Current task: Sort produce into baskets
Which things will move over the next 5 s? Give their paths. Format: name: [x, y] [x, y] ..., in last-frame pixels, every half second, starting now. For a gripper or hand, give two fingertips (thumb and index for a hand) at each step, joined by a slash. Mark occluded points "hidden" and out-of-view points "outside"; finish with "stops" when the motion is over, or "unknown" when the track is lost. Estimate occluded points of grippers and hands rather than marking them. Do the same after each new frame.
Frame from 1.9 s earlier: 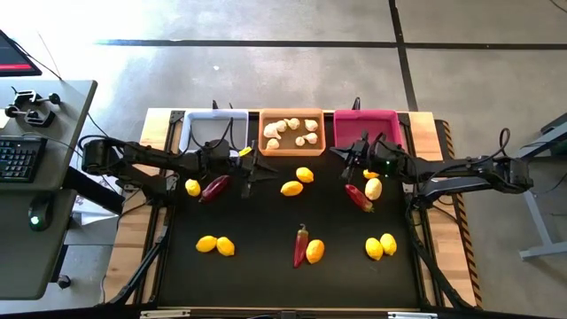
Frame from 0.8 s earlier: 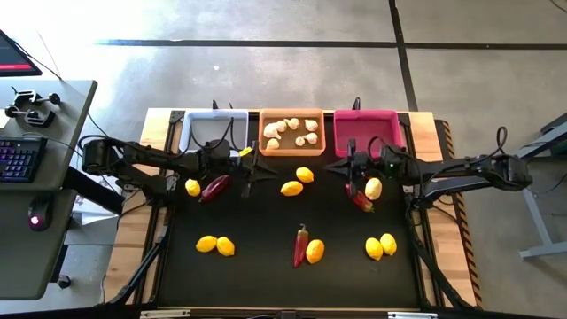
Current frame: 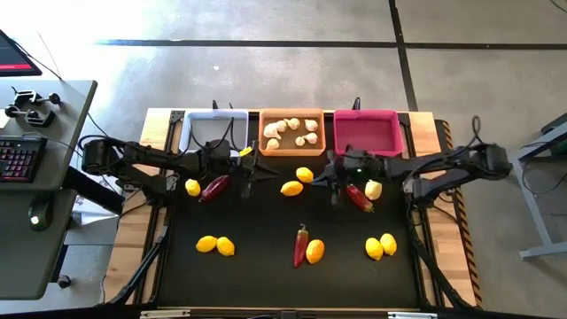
right gripper: [310, 185]/[310, 182] [295, 185]/[295, 178] [288, 194]/[288, 175] [288, 198]/[288, 175] [289, 198]/[288, 176] [291, 198]/[289, 177] [291, 198]/[289, 180] [292, 198]/[289, 182] [292, 196]/[290, 182] [292, 193]/[291, 179] [294, 200]/[293, 186]

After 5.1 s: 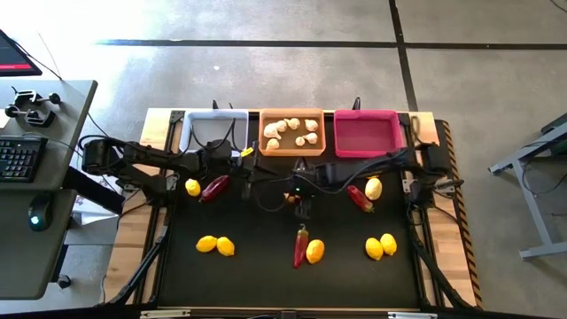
orange-yellow lemon: [293, 194] hidden hidden hidden hidden hidden hidden [340, 125] stops
right gripper: [294, 201]/[293, 187] [327, 163]/[328, 149] [344, 127]/[349, 113] [344, 128]/[347, 113] [343, 129]/[347, 113] [342, 130]/[347, 113] [342, 133]/[348, 115] [341, 159]/[345, 141] [346, 177]/[350, 159] [358, 181]/[362, 161] [362, 182]/[366, 162]
human hand: outside outside [387, 306]/[396, 299] [380, 289]/[389, 281] [382, 297]/[387, 284] [383, 304]/[386, 287] [386, 309]/[390, 292] outside outside outside outside

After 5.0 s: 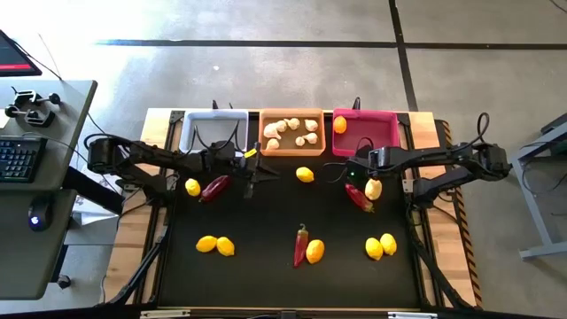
yellow lemon: hidden hidden hidden [372, 172] [372, 172] [372, 172] [372, 172] [373, 172] hidden [348, 149] hidden
right gripper: [362, 182]/[366, 162] [370, 183]/[374, 163] [369, 183]/[373, 162] [361, 179]/[363, 159] [361, 178]/[360, 159] [372, 180]/[369, 162] [376, 181]/[372, 163] [376, 179]/[373, 165] [365, 172]/[363, 157] [352, 148]/[354, 135] [359, 118]/[370, 108]

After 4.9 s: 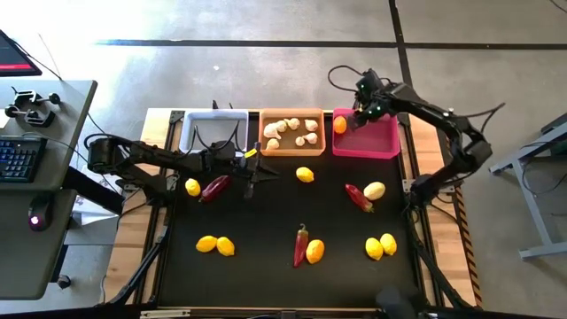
left gripper: [281, 178]/[282, 174] [281, 178]/[282, 174] [281, 178]/[282, 174] [281, 178]/[282, 174] [281, 178]/[282, 174] [279, 179]/[280, 175] [275, 183]/[277, 178] [271, 186]/[273, 182] [244, 226]/[247, 221] [208, 238]/[222, 226] [204, 245]/[219, 232]
right gripper: [361, 116]/[372, 106] [351, 128]/[360, 117] [351, 128]/[361, 117] [350, 128]/[361, 116] [347, 129]/[361, 115] [343, 136]/[358, 120] [337, 149]/[349, 133] [330, 162]/[340, 146] [322, 172]/[323, 167] stops

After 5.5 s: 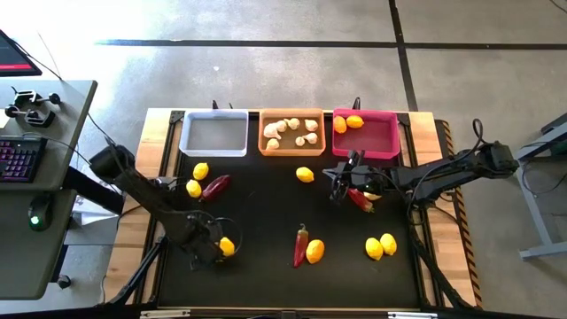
yellow lemon: hidden hidden hidden [260, 226] [269, 216] [274, 212] [274, 212] [275, 213] [275, 215] [293, 186] [332, 141]
left gripper: [200, 252]/[216, 237] [202, 250]/[214, 238] [205, 245]/[216, 233] [258, 234]/[265, 219] [266, 223]/[276, 209] [268, 219]/[279, 206] [268, 219]/[279, 206] [269, 220]/[280, 206] [265, 225]/[282, 202] [272, 207]/[283, 190] [273, 204]/[283, 188]
right gripper: [322, 173]/[322, 169] [322, 174]/[323, 170] [319, 177]/[320, 174] [304, 191]/[304, 187] [291, 209]/[291, 196] [288, 214]/[286, 195] [277, 220]/[275, 200] [276, 221]/[273, 206] [276, 222]/[274, 208] [292, 193]/[293, 179] [328, 146]/[337, 134]

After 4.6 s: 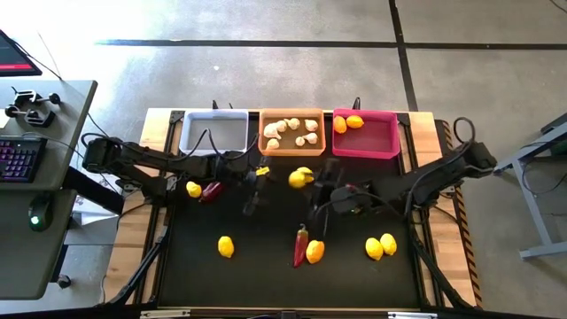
yellow lemon: [298, 179] [341, 131] hidden hidden hidden hidden hidden hidden hidden hidden hidden
right gripper: [295, 186]/[298, 172] [336, 136]/[346, 125] [357, 132]/[367, 121] [365, 134]/[374, 121] [368, 134]/[376, 122] [370, 135]/[378, 123] [370, 135]/[379, 122] [369, 137]/[380, 121] [368, 139]/[379, 121] [368, 140]/[378, 122] [360, 161]/[366, 144]

